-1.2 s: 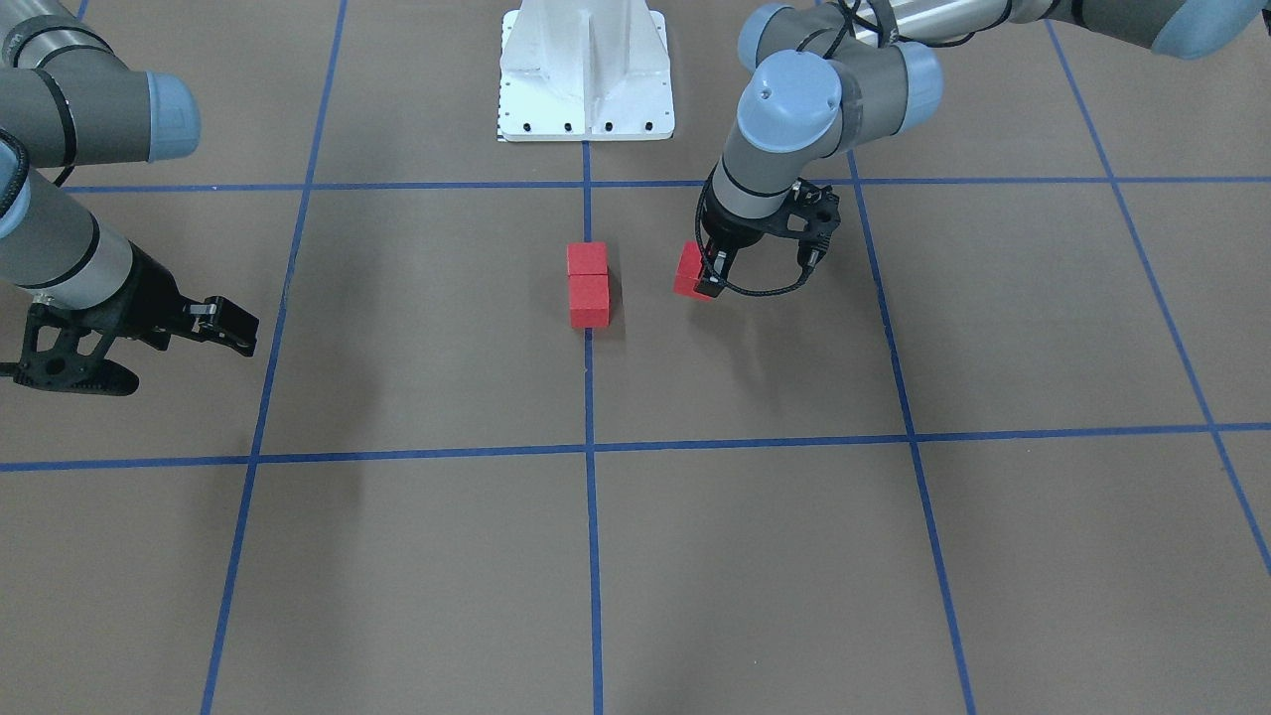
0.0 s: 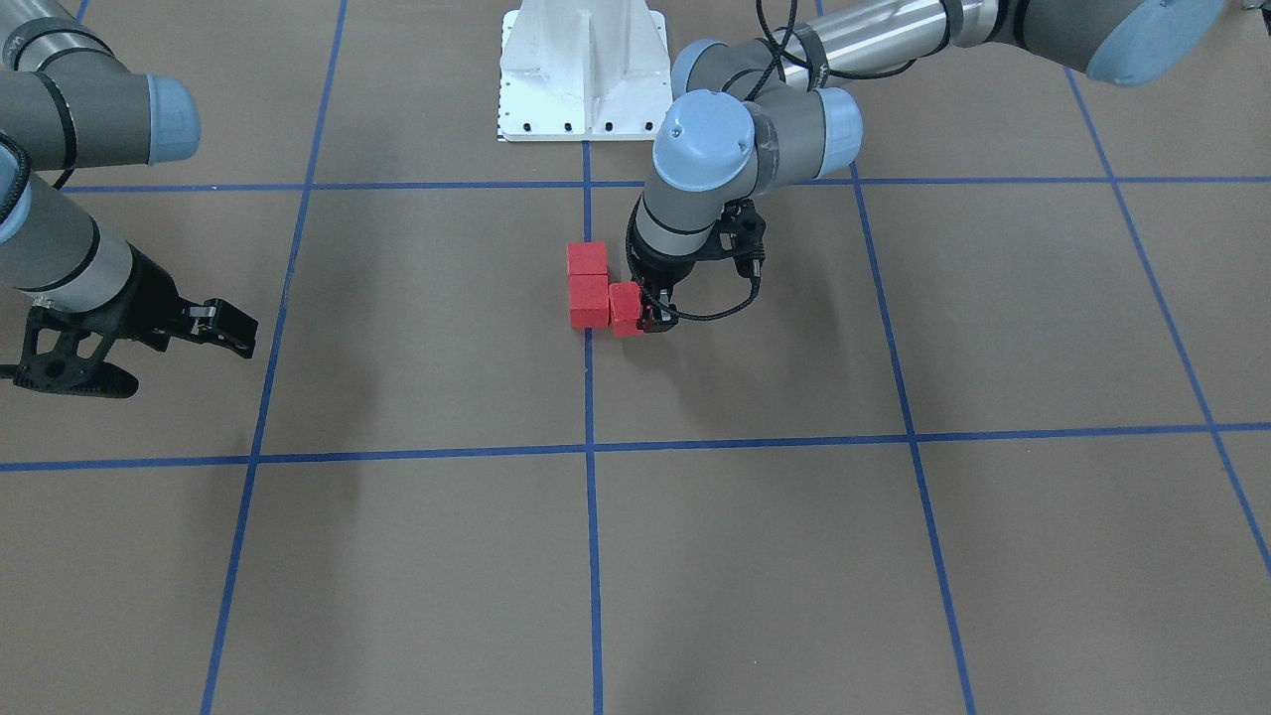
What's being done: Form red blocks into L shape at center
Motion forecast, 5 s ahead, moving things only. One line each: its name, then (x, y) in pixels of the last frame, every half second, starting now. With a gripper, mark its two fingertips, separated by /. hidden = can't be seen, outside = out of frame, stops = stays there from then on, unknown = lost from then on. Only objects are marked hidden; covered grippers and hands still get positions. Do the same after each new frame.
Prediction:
robot's left gripper: (637, 291)/(643, 328) (636, 291)/(642, 328) (633, 284)/(638, 319) (631, 280)/(635, 315) (628, 277)/(633, 312) (628, 276)/(633, 312) (630, 267)/(637, 323) (626, 259)/(633, 319) (683, 210)/(676, 269) (845, 193)/(818, 239) (1036, 206)/(992, 239)
robot's right gripper: (248, 350)/(170, 344) (248, 349)/(170, 343) (248, 350)/(170, 344) (249, 350)/(170, 344) (249, 350)/(171, 344) (249, 350)/(171, 344) (249, 350)/(171, 344) (248, 350)/(170, 344) (236, 352)/(157, 345) (131, 363)/(49, 356) outside

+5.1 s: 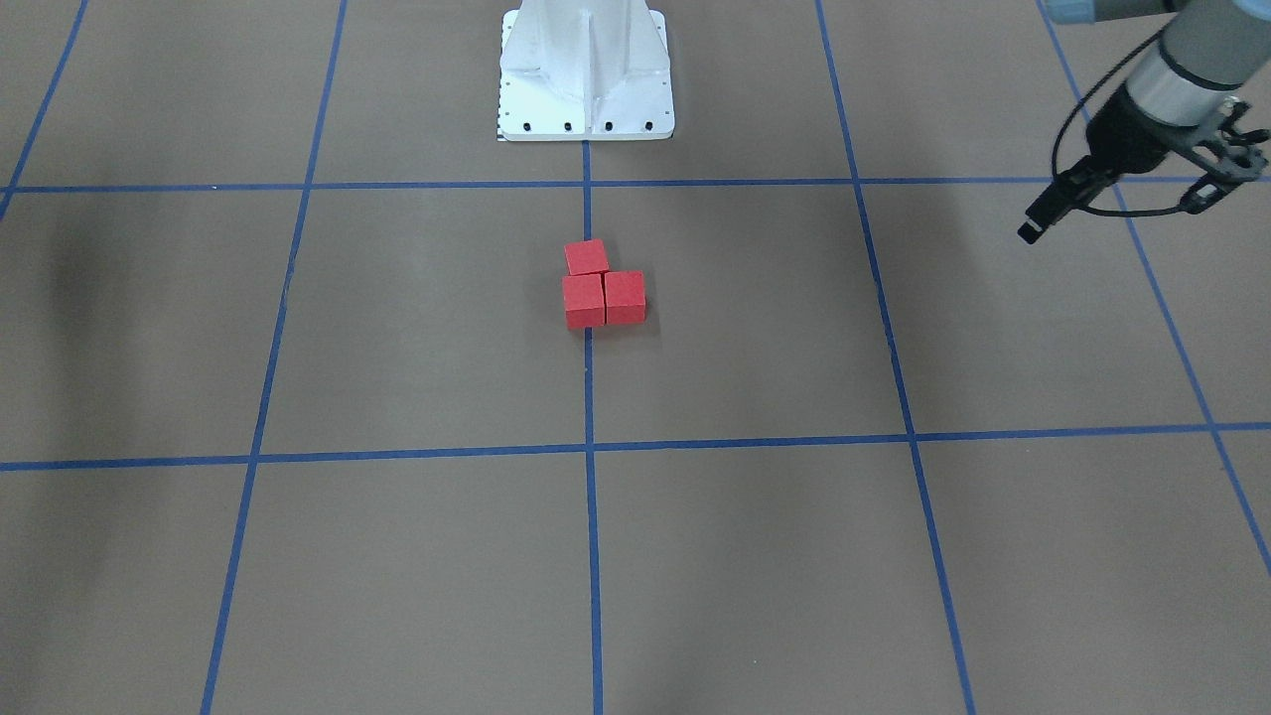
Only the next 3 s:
robot's left gripper: (1080, 209)/(1032, 239) (1251, 232)/(1187, 244) outside/(1261, 238) outside outside outside/(1269, 229) outside/(1269, 227)

